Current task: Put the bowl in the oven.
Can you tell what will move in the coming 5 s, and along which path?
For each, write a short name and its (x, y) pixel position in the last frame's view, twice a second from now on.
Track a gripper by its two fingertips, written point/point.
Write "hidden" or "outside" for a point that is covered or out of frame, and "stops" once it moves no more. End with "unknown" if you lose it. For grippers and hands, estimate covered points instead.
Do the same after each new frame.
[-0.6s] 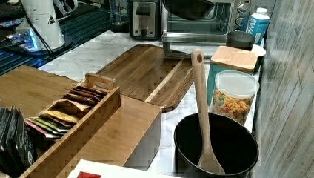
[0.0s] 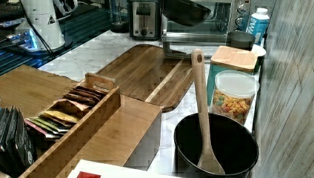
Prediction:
black bowl: (186, 12) (190, 15) (194, 19) (195, 18) (193, 14) (192, 12) (193, 18) (193, 21) stops
robot gripper: (182, 7)/(184, 3) (186, 14)/(188, 10) (190, 21)/(191, 16) (192, 21)/(193, 16) (193, 16)/(194, 11) (195, 13)/(195, 9) (201, 19)/(198, 15) (204, 22)/(198, 18) (205, 24)/(197, 19) (206, 22)/(202, 18) (211, 18)/(208, 14)

